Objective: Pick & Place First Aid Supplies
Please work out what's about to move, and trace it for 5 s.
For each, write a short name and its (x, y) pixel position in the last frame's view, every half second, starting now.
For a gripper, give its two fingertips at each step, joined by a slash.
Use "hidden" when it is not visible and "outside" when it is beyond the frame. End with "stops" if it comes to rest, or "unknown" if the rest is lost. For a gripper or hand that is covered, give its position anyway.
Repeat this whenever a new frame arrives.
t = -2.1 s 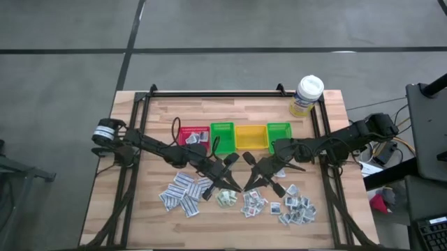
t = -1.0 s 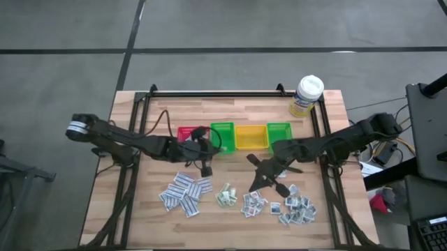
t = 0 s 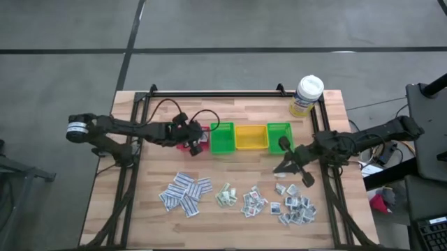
robot's left gripper: (198, 132)/(198, 132) (195, 137)/(195, 137) (195, 137)/(195, 138) (194, 135)/(196, 139) (192, 131)/(195, 138) (191, 130)/(194, 136) (193, 126)/(195, 133) (188, 129)/(190, 136) (187, 138)/(189, 145) (185, 142)/(186, 150) (182, 143)/(184, 151)

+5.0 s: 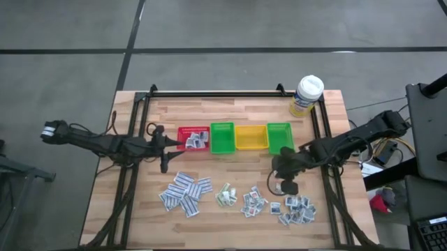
small white and blue packet: hidden hidden (279, 172) hidden hidden hidden hidden hidden hidden hidden (258, 180)
robot's right gripper: (276, 177)/(276, 177) (288, 175)/(288, 175) (289, 176)/(289, 175) (285, 174)/(289, 170) (284, 175)/(289, 170) (282, 170)/(287, 167) (280, 171)/(284, 168) (282, 171)/(284, 169) (283, 169)/(284, 169) (282, 169)/(282, 169) (267, 170)/(267, 170)

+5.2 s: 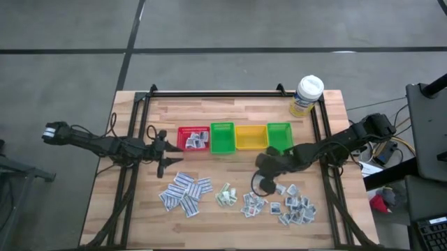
small white and blue packet: (258, 180) (241, 173) (237, 156) (236, 142) (236, 138) stops
robot's left gripper: (183, 151)/(183, 159) (184, 151)/(183, 159) (189, 152)/(189, 159) (195, 150)/(195, 158) (207, 149)/(207, 157) (221, 146)/(222, 154) (231, 141)/(233, 149) (233, 138)/(235, 146) (234, 140)/(235, 145) (235, 144)/(235, 144) (232, 139)/(232, 139)
robot's right gripper: (256, 174)/(256, 174) (239, 172)/(239, 172) (239, 148)/(239, 148) (242, 136)/(242, 136) (241, 134)/(241, 134) (241, 136)/(241, 136) (240, 137)/(240, 137) (240, 137)/(240, 137) (240, 137)/(240, 137) (239, 138)/(239, 138) (237, 142)/(237, 142)

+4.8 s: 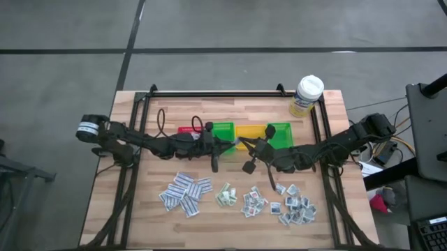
small white and blue packet: (236, 142) (231, 135) (215, 130) (198, 135) hidden hidden hidden (195, 139) stops
robot's left gripper: (235, 143)/(235, 143) (228, 134)/(228, 134) (210, 129)/(210, 129) (194, 134)/(194, 134) (192, 137)/(192, 137) (191, 136)/(191, 136) (192, 136)/(192, 136) (190, 134)/(194, 137) (190, 127)/(194, 130) (194, 133)/(197, 138) (204, 141)/(205, 148)
robot's right gripper: (239, 138)/(239, 138) (238, 146)/(238, 145) (241, 151)/(243, 146) (246, 155)/(247, 150) (251, 153)/(252, 149) (253, 154)/(253, 151) (253, 158)/(254, 154) (253, 158)/(254, 154) (254, 158)/(255, 154) (258, 173)/(258, 169) (273, 181)/(273, 178)

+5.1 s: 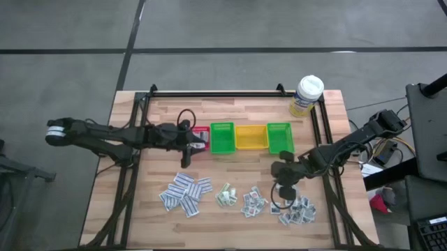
robot's left gripper: (205, 142)/(205, 149) (202, 146)/(202, 154) (193, 145)/(193, 153) stops
robot's right gripper: (274, 181)/(274, 178) (278, 183)/(279, 179) (279, 185)/(281, 179) (282, 185)/(284, 179) (280, 188)/(282, 182) (279, 194)/(281, 187) (280, 192)/(281, 187) (280, 189)/(282, 184) (280, 187)/(281, 182) (281, 185)/(281, 184) (282, 183)/(282, 183)

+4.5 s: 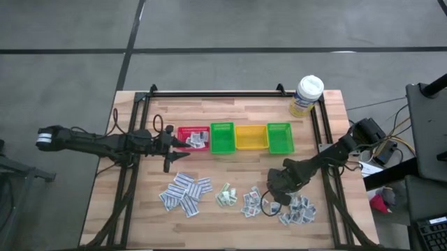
small white and blue packet: hidden hidden hidden hidden hidden hidden hidden hidden (250, 165) (241, 160) (235, 154)
robot's left gripper: (190, 146)/(190, 153) (190, 146)/(190, 153) (190, 146)/(190, 153) (192, 148)/(192, 155) (192, 148)/(192, 155) (192, 148)/(192, 155) (192, 148)/(192, 155) (192, 148)/(192, 155) (199, 151)/(198, 158) (208, 152)/(207, 160) (224, 154)/(224, 162)
robot's right gripper: (281, 184)/(281, 184) (281, 183)/(281, 183) (279, 183)/(279, 183) (278, 183)/(278, 182) (279, 185)/(280, 180) (278, 185)/(279, 179) (279, 183)/(279, 182) (278, 178)/(278, 178) (261, 166)/(261, 166) (240, 159)/(240, 159) (236, 152)/(236, 152)

